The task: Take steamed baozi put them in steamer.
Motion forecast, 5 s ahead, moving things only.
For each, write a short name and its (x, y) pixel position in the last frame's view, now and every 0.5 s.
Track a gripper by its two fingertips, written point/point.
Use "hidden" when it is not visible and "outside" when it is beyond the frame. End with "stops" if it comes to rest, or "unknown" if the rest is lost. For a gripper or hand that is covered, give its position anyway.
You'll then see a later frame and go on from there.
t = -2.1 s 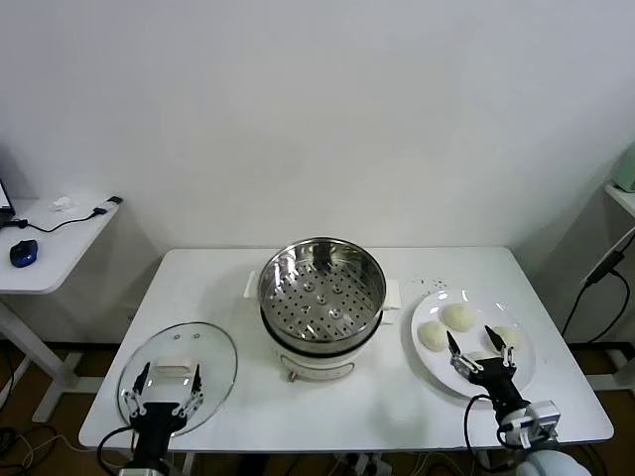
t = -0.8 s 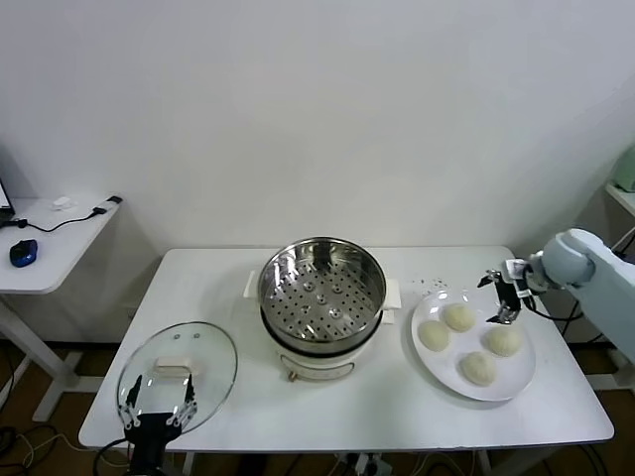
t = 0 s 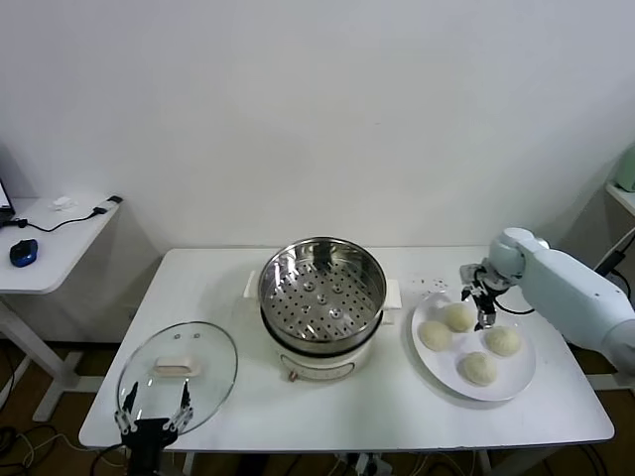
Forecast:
white baozi: (458, 316) (458, 316) (458, 316) (447, 289) (397, 241) (341, 237) (326, 267) (325, 273) stops
robot's left gripper: (135, 383)/(183, 381) (133, 389)/(181, 386) (131, 389)/(179, 386) (131, 392)/(179, 390) (130, 396)/(179, 393) (127, 399)/(176, 396) (126, 403)/(175, 400) (127, 403)/(176, 400) (132, 401)/(181, 398) (136, 398)/(185, 396) (127, 404)/(177, 401)
robot's right gripper: (465, 299)/(475, 329) (460, 302)/(469, 331) (461, 306)/(468, 327) (449, 278)/(460, 297) (378, 216)/(400, 228) (315, 237)/(340, 240) (313, 267)/(337, 268) (309, 271)/(343, 272) (326, 238)/(361, 248) (394, 219)/(407, 253) (439, 286)/(445, 319)

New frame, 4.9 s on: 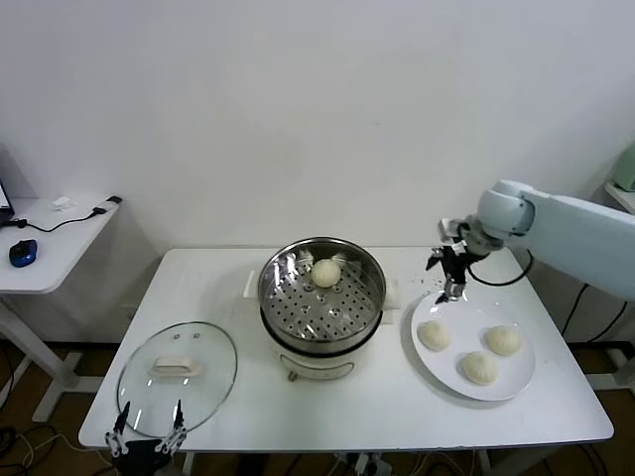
white baozi: (434, 335) (434, 335) (434, 333) (435, 330) (409, 293) (365, 233) (301, 266) (295, 297) stops
robot's right gripper: (435, 276)/(442, 309) (439, 313)/(444, 345) (438, 323)/(443, 352) (439, 326)/(442, 346) (438, 280)/(440, 300) (363, 226)/(363, 246) (308, 260)/(308, 281) (303, 288)/(302, 309) (311, 273)/(311, 305) (384, 257)/(389, 291) (453, 307)/(461, 342)

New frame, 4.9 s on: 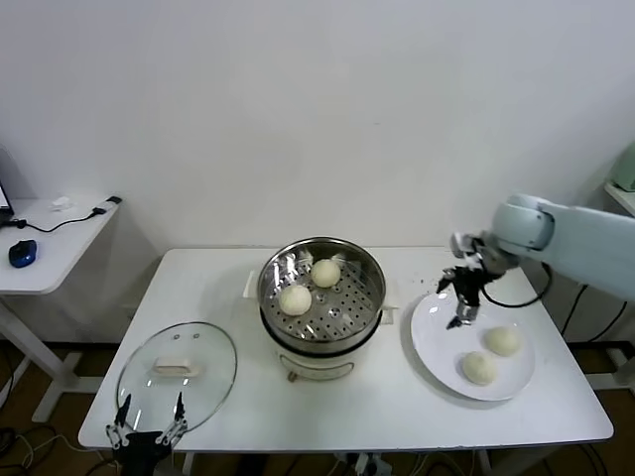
white baozi: (479, 368) (479, 368) (479, 368) (472, 350) (452, 326) (382, 278) (337, 291) (326, 321) stops
robot's right gripper: (444, 296)/(451, 331) (473, 337)/(481, 372) (481, 350)/(489, 384) (482, 355)/(488, 379) (455, 303)/(466, 324) (376, 239)/(400, 250) (318, 287)/(344, 290) (314, 323)/(339, 322) (310, 318)/(349, 317) (337, 260)/(372, 279) (439, 261)/(451, 295)

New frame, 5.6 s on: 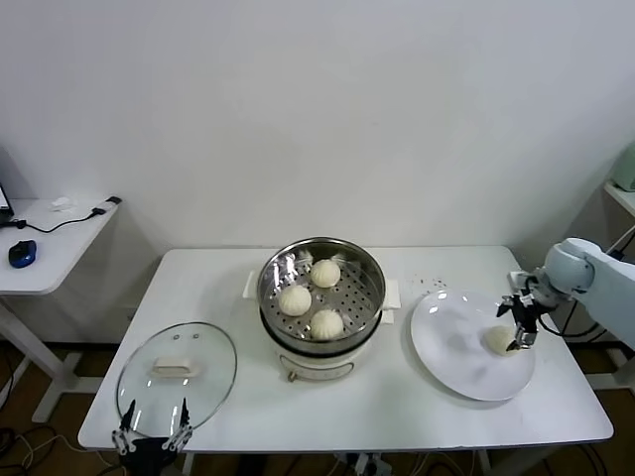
white baozi: (503, 340) (503, 340) (501, 339) (485, 311) (419, 250) (358, 255) (348, 281) (351, 294) stops
robot's left gripper: (132, 401)/(182, 398) (133, 404)/(182, 401) (134, 403)/(183, 400) (136, 403)/(185, 400) (144, 399)/(193, 397) (141, 397)/(190, 396) (139, 396)/(187, 394) (140, 394)/(188, 392) (138, 396)/(186, 394) (134, 391)/(183, 390) (127, 384)/(177, 383)
robot's right gripper: (502, 315)/(509, 349) (509, 323)/(515, 356) (506, 330)/(510, 352) (497, 314)/(500, 333) (429, 239)/(430, 258) (361, 243)/(362, 263) (357, 275)/(358, 294) (358, 280)/(359, 307) (360, 265)/(362, 296) (371, 223)/(370, 257) (391, 215)/(375, 246)

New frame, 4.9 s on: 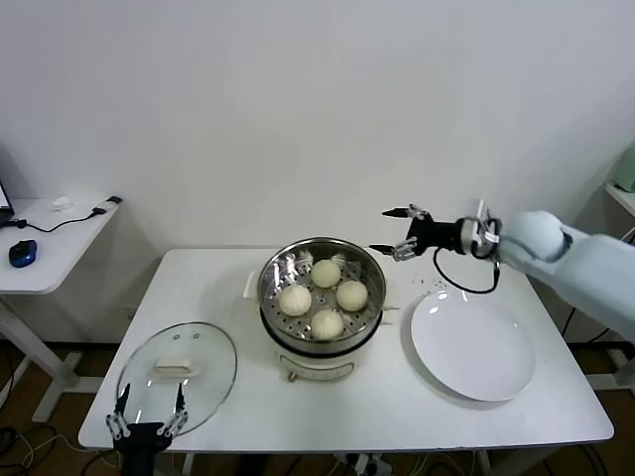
glass lid with white handle: (177, 379) (177, 379) (177, 379) (177, 379) (177, 379) (175, 378) (170, 374) (165, 354) (167, 313) (215, 288) (288, 280)
robot's left gripper: (128, 386)/(178, 384) (123, 373)/(174, 376) (140, 357)/(164, 382) (161, 352)/(169, 377) (168, 341)/(173, 363) (168, 334)/(173, 350) (172, 340)/(173, 343) (154, 330)/(155, 332) (126, 277)/(128, 279) (192, 250)/(193, 253) (276, 239)/(277, 242)
robot's right gripper: (385, 215)/(371, 247) (418, 225)/(392, 249) (467, 265)/(435, 278) (486, 288)/(452, 297) (496, 301)/(461, 308) (499, 310)/(464, 317) (504, 313)/(468, 320) (506, 308)/(471, 315) (503, 299)/(468, 307) (498, 293)/(464, 301) (510, 296)/(475, 303)

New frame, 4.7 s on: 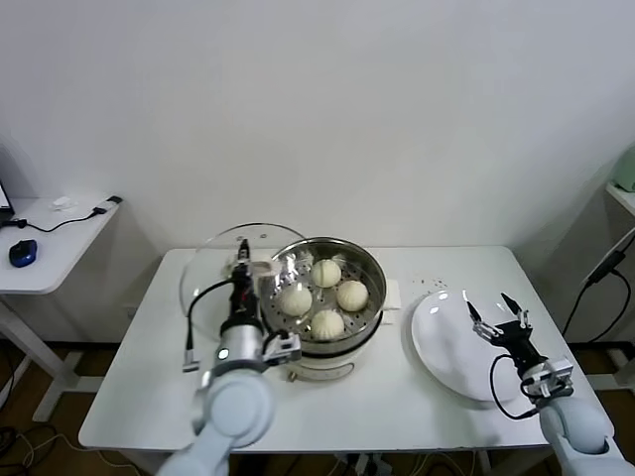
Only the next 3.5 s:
glass lid with white handle: (247, 282) (315, 280) (324, 286) stops
robot's left gripper: (227, 245)/(228, 248) (299, 240)/(300, 243) (319, 246)/(319, 249) (316, 249)/(316, 252) (313, 251)/(313, 254) (310, 253)/(310, 256) (309, 247)/(311, 266) (286, 249)/(298, 279)
robot's right gripper: (503, 294)/(468, 301) (514, 297)/(479, 304) (518, 300)/(483, 307) (522, 303)/(486, 310) (523, 303)/(487, 310) (524, 304)/(488, 311) stops

